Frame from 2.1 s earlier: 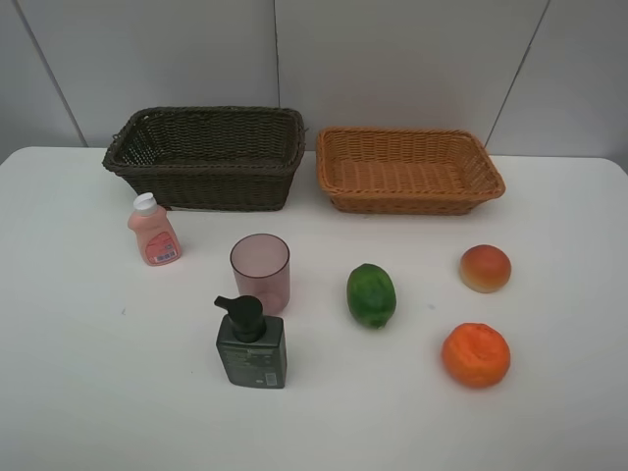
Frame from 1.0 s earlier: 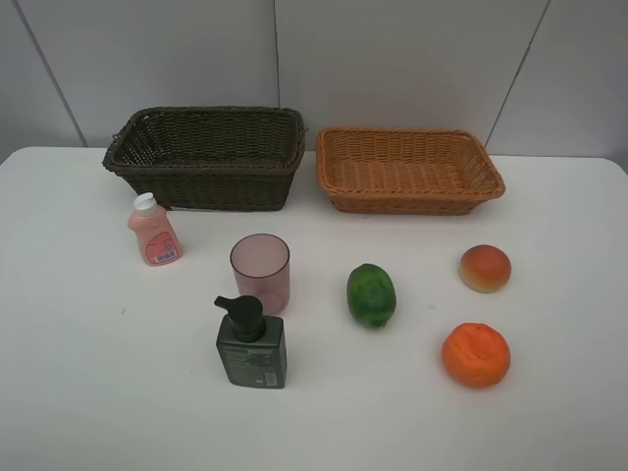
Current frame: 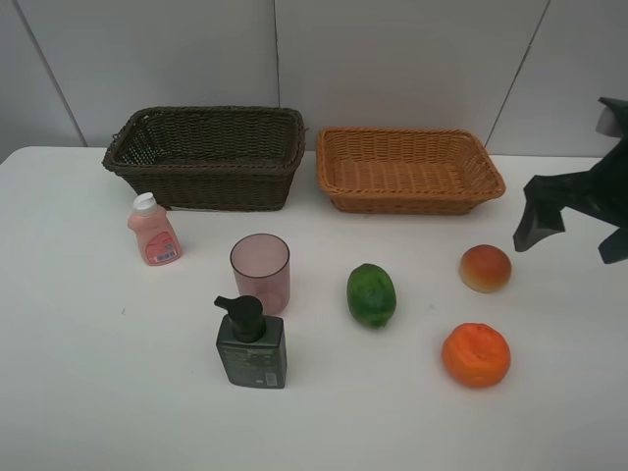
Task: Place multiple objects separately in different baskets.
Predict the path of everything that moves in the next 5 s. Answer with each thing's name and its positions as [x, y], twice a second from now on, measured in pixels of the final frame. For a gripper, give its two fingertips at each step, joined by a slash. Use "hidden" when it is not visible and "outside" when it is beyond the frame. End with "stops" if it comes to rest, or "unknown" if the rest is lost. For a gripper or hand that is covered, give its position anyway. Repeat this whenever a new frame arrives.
red-yellow peach: [485, 269] [485, 269] [485, 269] [486, 269] [488, 269] [492, 261] [478, 172] [431, 158] [415, 174] [415, 174] hidden
black robot gripper: [518, 249]/[603, 261] [466, 237]/[537, 244] [454, 258]/[522, 264] [454, 269]/[515, 271] [461, 272]/[514, 269] [463, 264]/[517, 260] [449, 180]/[503, 170] [407, 161]/[454, 153] [391, 165]/[442, 161] [384, 172]/[447, 167] [362, 232]/[436, 228]

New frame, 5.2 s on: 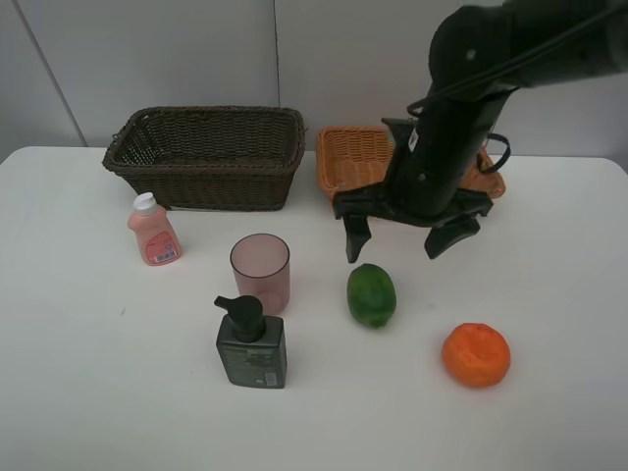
green lime: [371, 295] [371, 295] [371, 295] [371, 295] [378, 286] [385, 277] [393, 190] [384, 152] [359, 161] [355, 163] [362, 163]
black robot gripper: [351, 261]/[431, 257] [340, 282]/[418, 280] [335, 292]/[411, 291] [336, 307]/[407, 307] [345, 300]/[409, 296] [356, 292]/[411, 283] [365, 203]/[418, 194] [359, 162]/[406, 154] [340, 167]/[380, 162] [343, 162]/[396, 155] [374, 197]/[435, 180]

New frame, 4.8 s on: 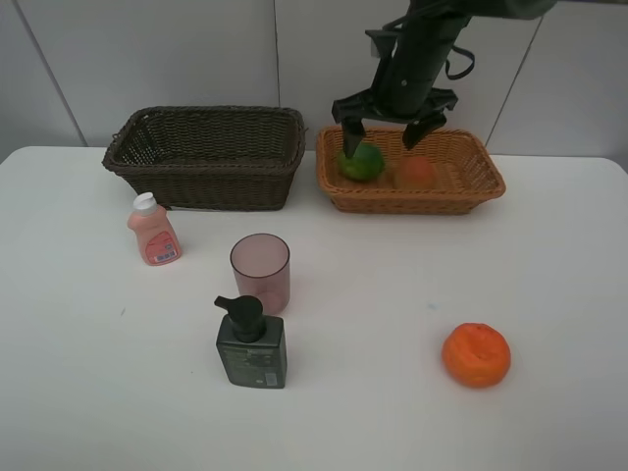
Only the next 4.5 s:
orange tangerine: [476, 355] [476, 355] [476, 355] [476, 355] [476, 355] [473, 354] [470, 353] [466, 347] [451, 210] [452, 153]
black robot gripper: [348, 157]/[408, 148] [402, 242]/[463, 215] [456, 353]/[483, 309] [464, 386]/[488, 334] [458, 389]/[489, 337] [452, 387]/[486, 336] [447, 384]/[482, 336] [442, 376]/[479, 330] [419, 223]/[476, 200] [423, 158]/[477, 151]

